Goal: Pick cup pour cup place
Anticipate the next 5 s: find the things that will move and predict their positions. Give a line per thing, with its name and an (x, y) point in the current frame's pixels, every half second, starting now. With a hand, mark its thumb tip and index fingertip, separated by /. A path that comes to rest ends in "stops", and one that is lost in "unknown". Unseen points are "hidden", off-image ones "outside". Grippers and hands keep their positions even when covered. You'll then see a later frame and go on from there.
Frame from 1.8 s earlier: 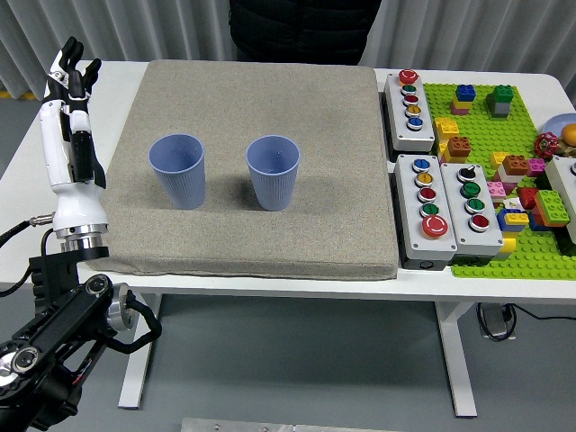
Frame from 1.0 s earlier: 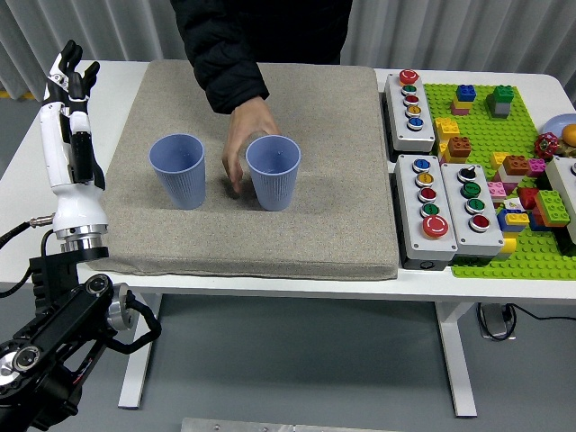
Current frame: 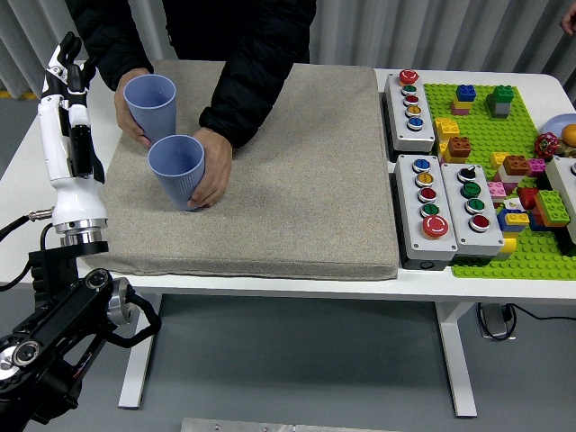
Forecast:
blue ribbed cup: (152, 109) (193, 135) (200, 148) stops
blue ribbed cup: (178, 171) (265, 176) stops
white and black robot hand: (74, 67)/(70, 34) (86, 61)/(85, 27) (85, 63)/(83, 30) (95, 77)/(91, 46) (139, 116)/(103, 73) (177, 150)/(119, 99) (191, 163)/(141, 116) (199, 167)/(153, 122) (208, 172)/(164, 129) (214, 170)/(171, 127) (218, 163)/(175, 122)
human hand on the left: (164, 101)/(149, 144) (203, 128)/(192, 169) (206, 135)/(181, 168) (267, 28)/(261, 33) outside outside outside outside outside outside outside
human hand on the right: (171, 166)/(190, 203) (253, 171)/(281, 208) (259, 159)/(310, 187) outside outside outside outside outside outside outside outside

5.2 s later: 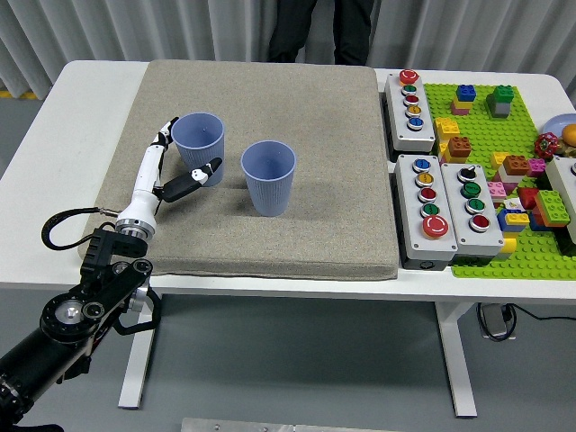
blue ribbed cup: (200, 148) (200, 148) (200, 148) (200, 148) (202, 148) (204, 149) (203, 149) (203, 149) (208, 124) (219, 112) (226, 110)
white and black robot hand: (220, 160)/(177, 119) (222, 158)/(182, 117) (228, 158)/(184, 117) (228, 156)/(187, 114) (229, 152)/(190, 112) (230, 157)/(199, 129) (229, 153)/(199, 128) (230, 152)/(199, 127) (234, 139)/(202, 100) (243, 137)/(214, 83) (248, 139)/(228, 78)

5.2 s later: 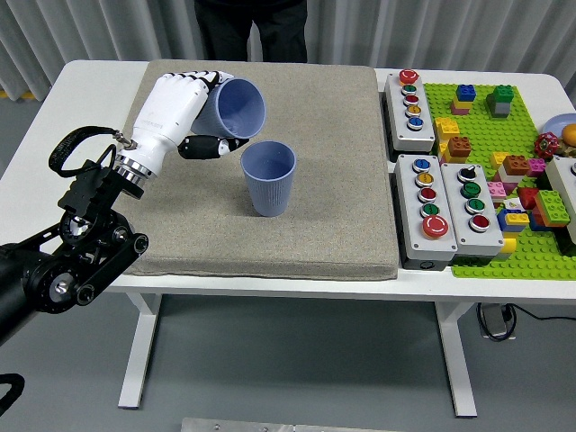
blue ribbed cup: (226, 109) (225, 104) (223, 103) (224, 104) (227, 107) (231, 109) (232, 110) (233, 113) (235, 119) (237, 120) (239, 115)
white and black robot hand: (248, 139)/(233, 77) (245, 134)/(239, 72) (243, 133)/(240, 72) (243, 134)/(243, 74) (244, 137)/(247, 78) (246, 139)/(252, 81) (248, 140)/(255, 82) (248, 143)/(256, 87) (250, 148)/(259, 93) stops

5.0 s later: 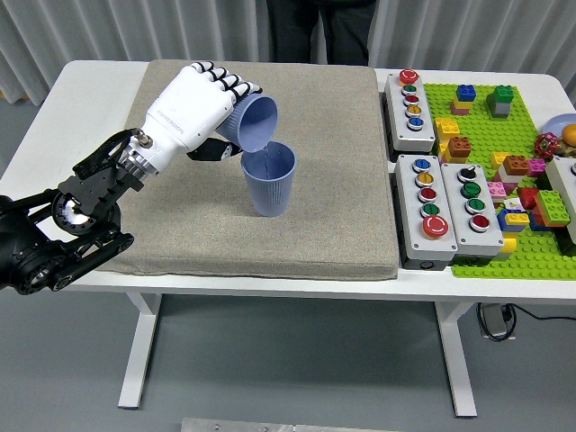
blue ribbed cup: (239, 115) (239, 113) (238, 114) (237, 114) (235, 112) (235, 109) (236, 108) (235, 110) (233, 114) (231, 112) (209, 106)
white and black robot hand: (252, 145)/(262, 90) (254, 143)/(263, 87) (253, 144)/(262, 89) (251, 144)/(261, 90) (249, 142)/(259, 88) (249, 139)/(259, 85) (250, 138)/(261, 84) (249, 140)/(260, 86) (248, 143)/(258, 89) (246, 143)/(255, 87) (229, 131)/(220, 79)

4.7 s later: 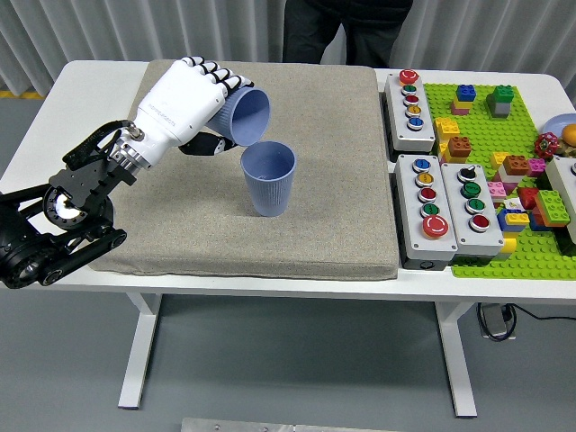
blue ribbed cup: (230, 111) (194, 102) (184, 122) (202, 152) (194, 168) (189, 173) (186, 167) (187, 167) (186, 167) (181, 165) (180, 166)
white and black robot hand: (246, 141)/(253, 84) (218, 124)/(197, 76) (212, 135)/(176, 96) (231, 162)/(196, 128) (222, 175)/(187, 148) (218, 181)/(182, 153) (215, 176)/(179, 148) (216, 176)/(179, 147) (216, 175)/(176, 142) (213, 171)/(161, 124) (205, 171)/(151, 123)

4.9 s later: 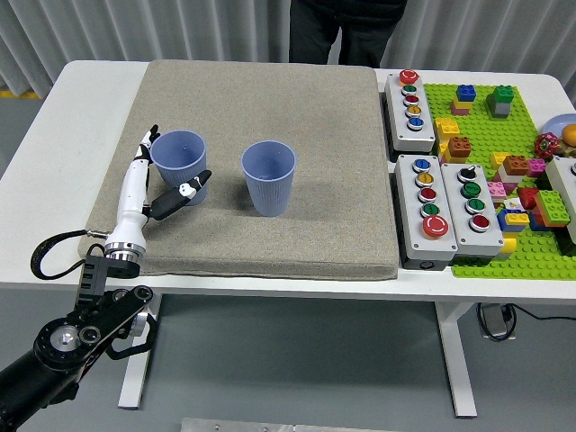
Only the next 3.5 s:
white and black robot hand: (209, 173)/(156, 126) (189, 161)/(133, 111) (163, 133)/(101, 77) (65, 72)/(71, 34) (54, 60)/(66, 24) (68, 60)/(76, 25) (65, 65)/(70, 30) (68, 70)/(70, 36)

